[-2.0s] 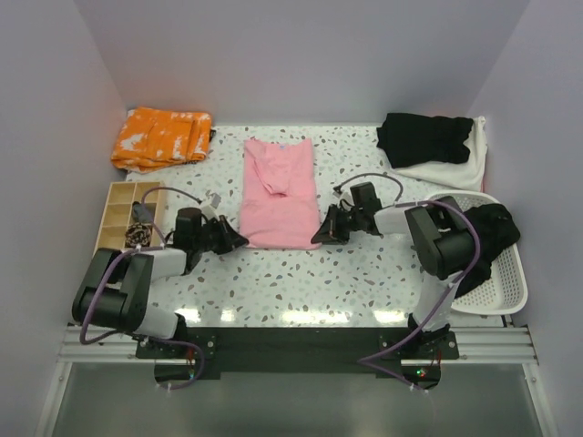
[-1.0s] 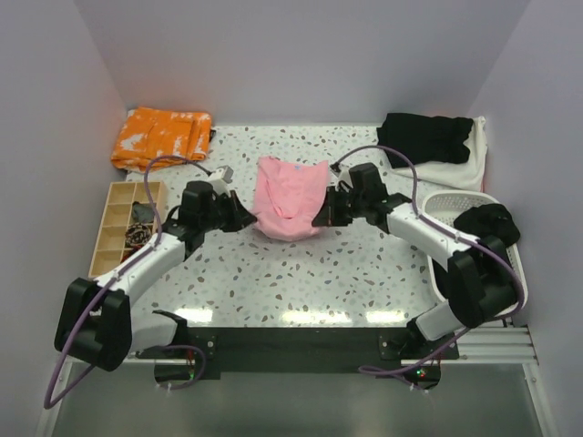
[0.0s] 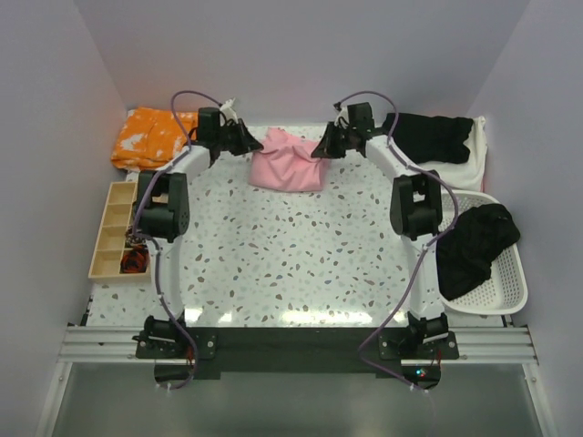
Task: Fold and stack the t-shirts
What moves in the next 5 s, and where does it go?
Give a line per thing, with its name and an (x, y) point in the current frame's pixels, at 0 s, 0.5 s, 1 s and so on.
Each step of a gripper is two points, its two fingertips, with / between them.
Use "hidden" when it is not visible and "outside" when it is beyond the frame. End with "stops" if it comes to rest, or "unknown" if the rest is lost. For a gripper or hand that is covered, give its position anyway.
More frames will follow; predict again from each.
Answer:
pink t-shirt: (289, 161) (297, 149) (298, 148) (299, 148) (299, 149) (299, 158) (300, 204) (300, 216) stops
robot's left gripper: (262, 147)/(262, 147) (268, 130)/(277, 128) (259, 135)/(274, 135) (256, 155)/(273, 154) (261, 156)/(275, 155) (273, 171)/(274, 170) (274, 220)/(276, 219) (251, 200)/(274, 202) (257, 198)/(279, 200) (265, 196)/(277, 197) (259, 197)/(272, 198)
robot's right gripper: (313, 155)/(313, 155) (320, 141)/(327, 143) (330, 134)/(354, 136) (324, 146)/(346, 150) (317, 156)/(334, 163) (321, 170)/(322, 170) (316, 216)/(327, 219) (329, 200)/(351, 199) (326, 201)/(346, 200) (324, 198)/(336, 198) (323, 198)/(336, 198)

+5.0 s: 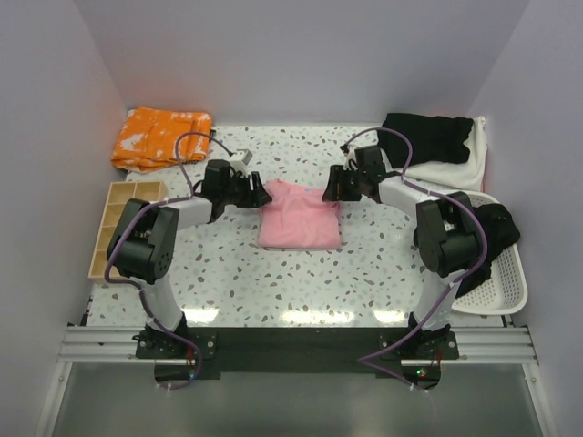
pink t-shirt: (300, 216) (300, 216) (301, 216) (301, 212) (303, 202) (306, 194) stops
robot's left gripper: (258, 197)/(271, 198) (265, 198)/(267, 198) (269, 196)/(269, 196) (265, 182)/(265, 182) (273, 167)/(274, 167) (272, 149)/(286, 150) (272, 143)/(284, 147) (301, 164)/(308, 169) (297, 168)/(304, 171) (282, 168)/(291, 170) (265, 172)/(277, 174)
robot's right gripper: (323, 198)/(336, 198) (328, 198)/(328, 198) (329, 194)/(329, 194) (337, 194)/(337, 194) (342, 183)/(342, 183) (344, 168)/(363, 169) (330, 156)/(341, 156) (326, 186)/(331, 187) (335, 182)/(342, 183) (345, 173)/(361, 175) (338, 190)/(356, 196)

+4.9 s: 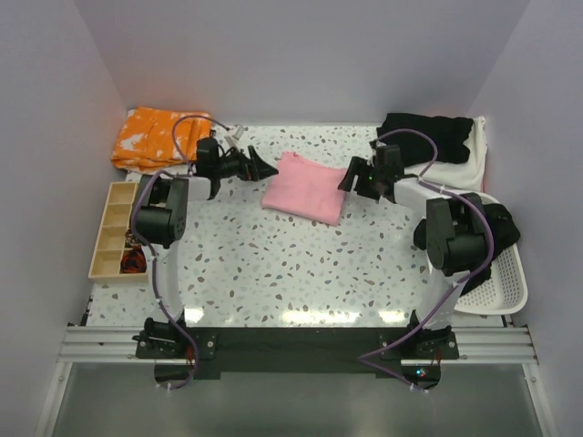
pink t-shirt: (306, 189) (307, 190) (309, 193) (309, 195) (311, 196) (313, 198) (349, 165) (381, 142) (410, 121) (411, 126) (413, 120)
robot's left gripper: (265, 169)/(278, 171) (271, 193)/(283, 194) (275, 208)/(288, 211) (268, 195)/(282, 197) (282, 197)/(294, 200) (281, 197)/(294, 200) (279, 198)/(292, 200) (276, 194)/(289, 196) (278, 189)/(290, 191) (279, 190)/(291, 191) (281, 194)/(292, 193)
robot's right gripper: (339, 187)/(357, 192) (330, 194)/(344, 202) (327, 188)/(342, 194) (332, 182)/(347, 188) (310, 197)/(318, 198) (324, 196)/(324, 196) (374, 135)/(375, 135) (405, 118)/(406, 118) (432, 131)/(433, 131) (434, 131)/(435, 131) (429, 110)/(429, 111)

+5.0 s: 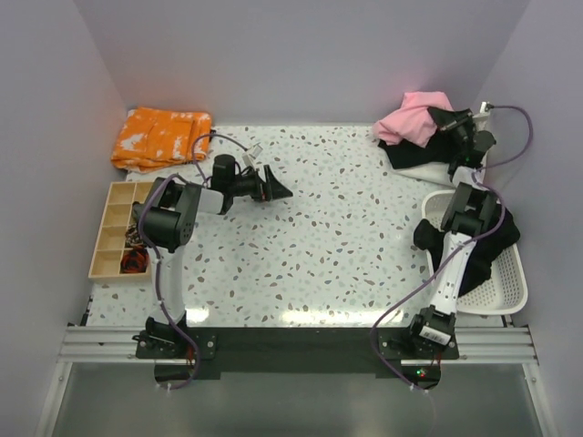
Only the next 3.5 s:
pink t-shirt: (413, 119) (410, 127) (405, 137) (412, 138) (420, 139) (425, 141) stops
robot's left gripper: (281, 194)/(292, 193) (282, 193)/(293, 192) (281, 191)/(294, 192) (281, 191)/(294, 192) (281, 191)/(294, 192) (278, 190)/(292, 192) (254, 171)/(276, 174) (219, 163)/(248, 164)
robot's right gripper: (429, 109)/(429, 109) (426, 120)/(426, 120) (424, 139)/(425, 140) (443, 146)/(444, 147) (426, 145)/(453, 157) (397, 138)/(426, 147) (331, 170)/(359, 166) (333, 181)/(362, 176)

